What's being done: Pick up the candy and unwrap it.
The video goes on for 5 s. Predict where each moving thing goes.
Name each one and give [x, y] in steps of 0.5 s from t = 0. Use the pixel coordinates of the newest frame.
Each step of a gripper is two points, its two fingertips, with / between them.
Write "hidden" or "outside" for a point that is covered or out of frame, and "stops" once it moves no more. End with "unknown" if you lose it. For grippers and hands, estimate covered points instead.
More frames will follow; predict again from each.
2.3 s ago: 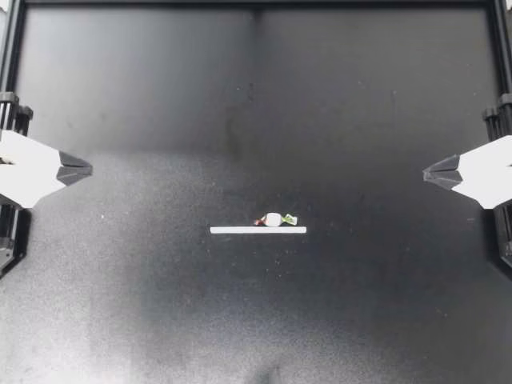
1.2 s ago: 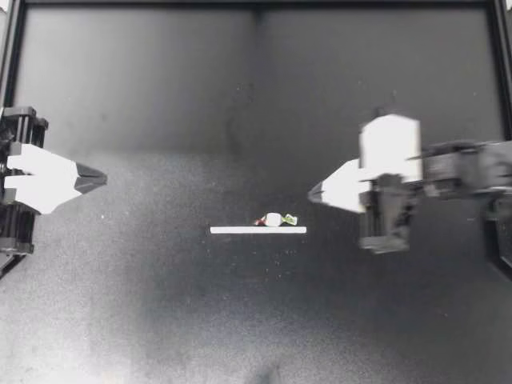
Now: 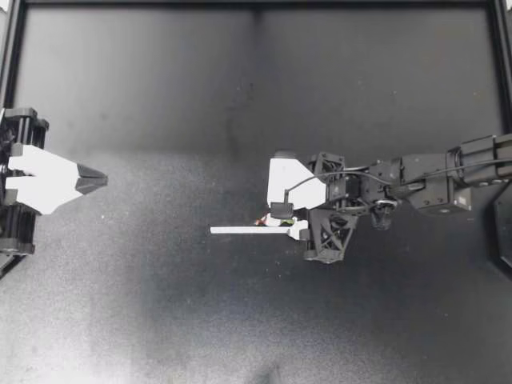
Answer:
wrapped candy: [275, 220] [271, 220] [266, 197] [257, 194] [247, 192] [246, 192] [248, 194] [249, 196] [251, 194] stops
robot's left gripper: [92, 177]/[92, 179] [96, 178]/[95, 180] [143, 166]/[142, 210] [207, 173]/[206, 215] [216, 170]/[216, 212] [221, 188]/[221, 193] [215, 188]/[215, 188] [226, 186]/[226, 186] [215, 187]/[215, 187] [222, 187]/[222, 187] [221, 187]/[221, 187]
robot's right gripper: [295, 234]/[297, 198] [297, 218]/[297, 216] [290, 199]/[290, 198] [276, 191]/[276, 189] [271, 195]/[271, 194] [270, 194]/[270, 192] [285, 193]/[286, 191] [266, 190]/[266, 188] [286, 191]/[286, 190] [280, 189]/[280, 187] [279, 190]/[279, 187]

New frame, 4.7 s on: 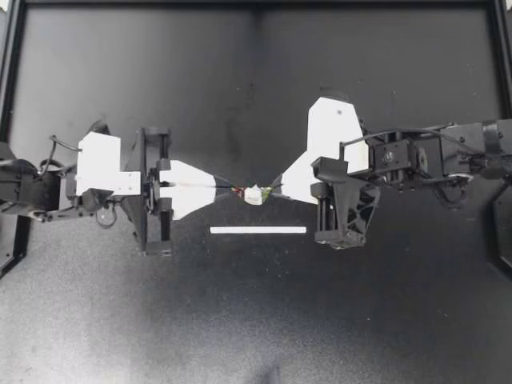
wrapped candy: [253, 194] [253, 198] [254, 202] [246, 206] [238, 209] [236, 211] [234, 205] [234, 213] [237, 223] stops
robot's left gripper: [223, 187]/[223, 187] [221, 187]/[221, 187] [218, 190]/[218, 190] [212, 196]/[212, 196] [205, 195]/[205, 195] [205, 196]/[205, 196] [202, 196]/[202, 196] [200, 203]/[200, 206] [201, 211]/[201, 214] [208, 210]/[209, 214] [209, 210]/[210, 213]
robot's right gripper: [279, 189]/[279, 187] [277, 201]/[278, 176] [289, 187]/[293, 138] [255, 208]/[255, 168] [248, 216]/[244, 181] [245, 210]/[244, 195] [241, 188]/[241, 188] [247, 174]/[247, 174] [270, 185]/[267, 169] [262, 227]/[249, 187] [255, 232]/[245, 208]

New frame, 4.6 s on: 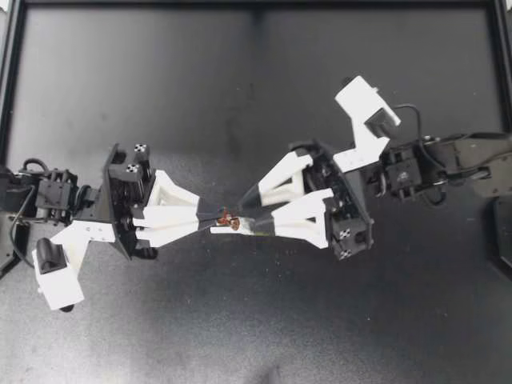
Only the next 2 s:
wrapped candy: [242, 225] [239, 221] [237, 213] [236, 190] [237, 194]
robot's left gripper: [209, 210]/[209, 213] [209, 211]/[209, 214] [207, 204]/[208, 212] [205, 157]/[209, 206] [227, 165]/[233, 209]
robot's right gripper: [262, 234]/[247, 195] [252, 227]/[246, 213] [246, 202]/[246, 202] [247, 184]/[247, 183] [249, 182]/[249, 182]

